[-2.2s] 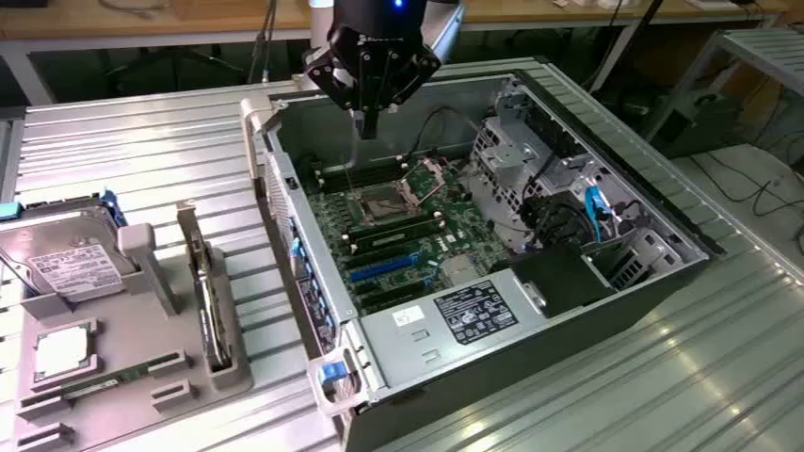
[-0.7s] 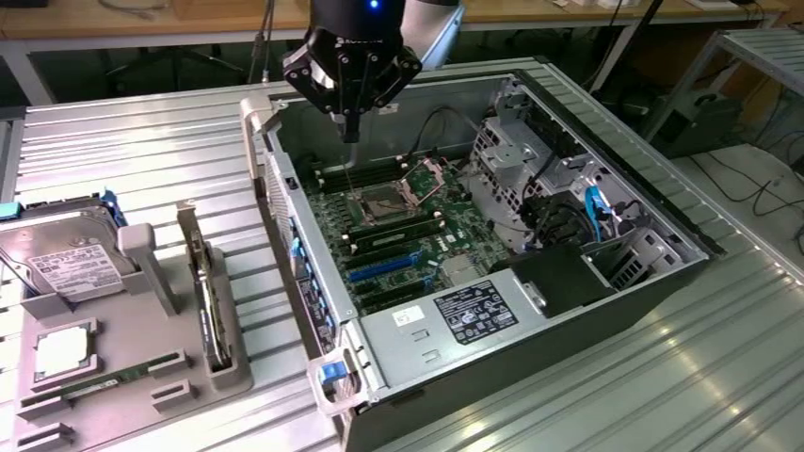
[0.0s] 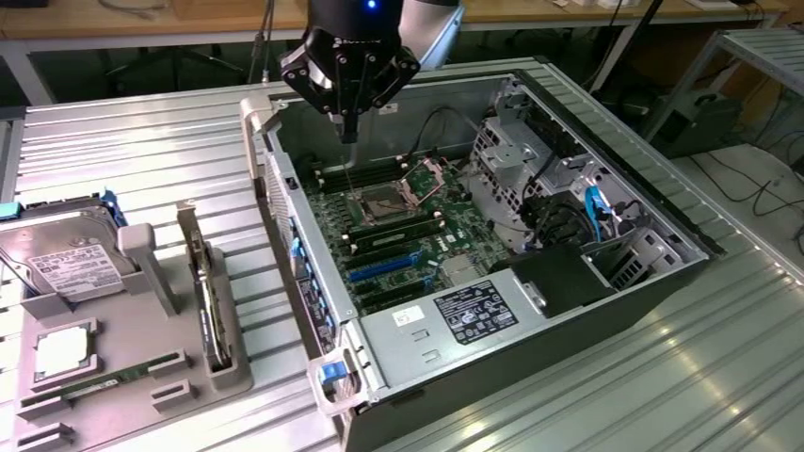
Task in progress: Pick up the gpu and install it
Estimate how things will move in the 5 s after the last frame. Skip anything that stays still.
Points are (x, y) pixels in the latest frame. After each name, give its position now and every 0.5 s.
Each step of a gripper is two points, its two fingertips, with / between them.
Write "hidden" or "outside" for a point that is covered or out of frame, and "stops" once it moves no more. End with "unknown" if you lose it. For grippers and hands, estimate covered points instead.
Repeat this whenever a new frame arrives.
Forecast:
gripper: (348, 135)/(348, 135) (346, 135)/(345, 135) (344, 136)/(343, 136) (341, 137)/(340, 137) (332, 140)/(331, 140) (323, 142)/(323, 142) (317, 144)/(316, 144) (310, 145)/(310, 145) (301, 148)/(300, 148) (293, 150)/(292, 150) (284, 153)/(284, 153)

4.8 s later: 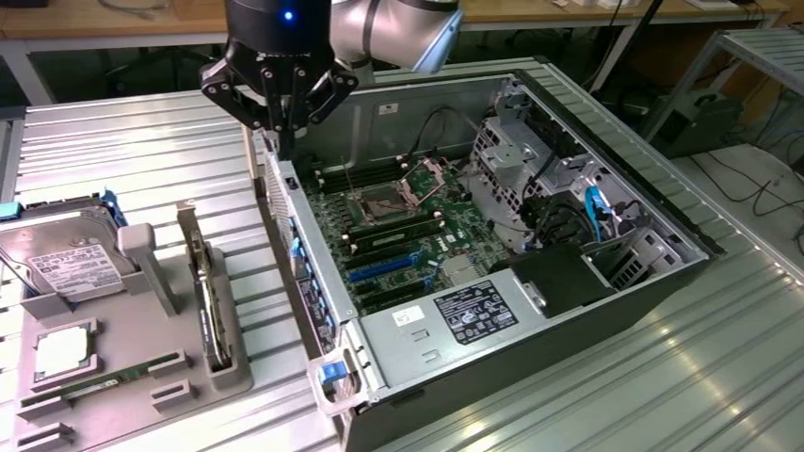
gripper: (288, 152)/(287, 152) (279, 154)/(278, 155) (271, 158)/(270, 158) (261, 161)/(261, 161) (250, 165)/(249, 165) (237, 170)/(236, 170) (229, 177)/(229, 177) (226, 182)/(226, 182) (226, 188)/(225, 189) (223, 194)/(222, 195) (214, 202)/(213, 202)

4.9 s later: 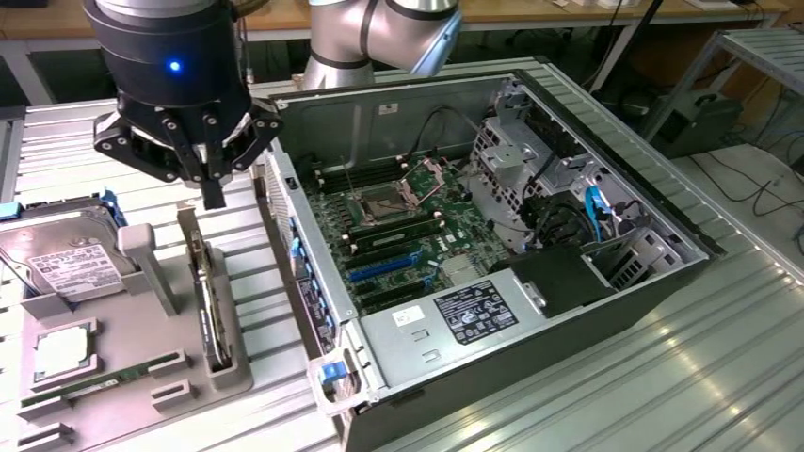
gripper: (216, 200)/(215, 200) (206, 209)/(205, 209) (198, 218)/(197, 218) (189, 231)/(188, 232) (179, 243)/(178, 244) (177, 245)/(177, 245) (177, 245)/(177, 245) (178, 245)/(176, 245) (195, 241)/(159, 249) (208, 235)/(142, 251) (219, 230)/(129, 252)

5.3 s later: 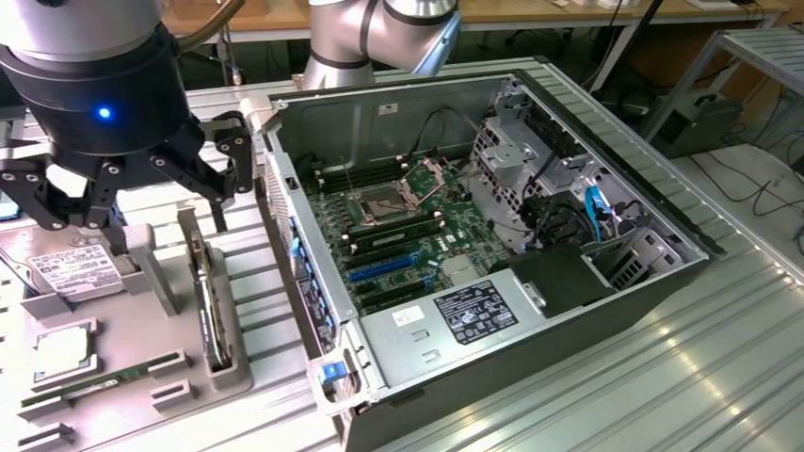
gripper: (217, 226)/(128, 246) (215, 214)/(127, 234) (212, 202)/(127, 220) (212, 203)/(129, 222) (216, 217)/(134, 237) (219, 228)/(138, 248) (221, 235)/(142, 256) (223, 242)/(146, 263) (225, 249)/(150, 270) (228, 257)/(154, 278) (230, 264)/(157, 286)

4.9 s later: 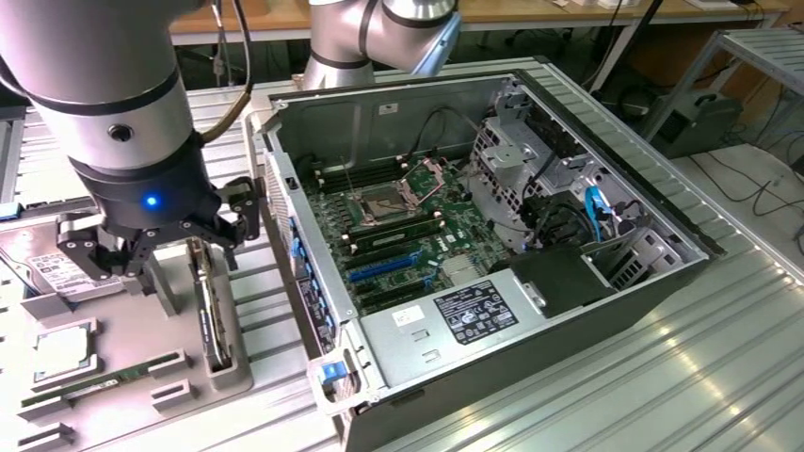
gripper: (230, 263)/(156, 285) (231, 268)/(160, 290) (234, 275)/(163, 296) (236, 282)/(167, 303) (238, 290)/(171, 311) (240, 295)/(174, 315) (241, 299)/(176, 319) (243, 303)/(179, 323) stops

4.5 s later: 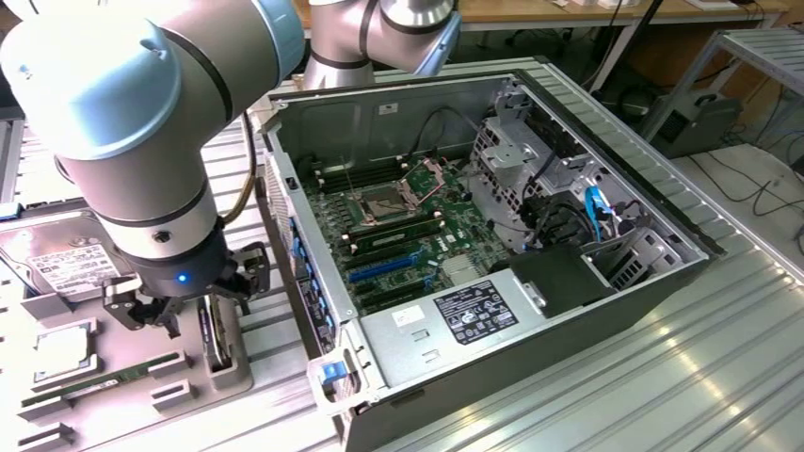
gripper: (244, 306)/(180, 326) (243, 307)/(181, 326) (236, 311)/(191, 325) (230, 313)/(197, 323) (230, 312)/(197, 322) (230, 310)/(197, 321) (230, 311)/(197, 321) (230, 308)/(197, 319) (230, 309)/(197, 319) (223, 312)/(205, 317) (224, 312)/(205, 318)

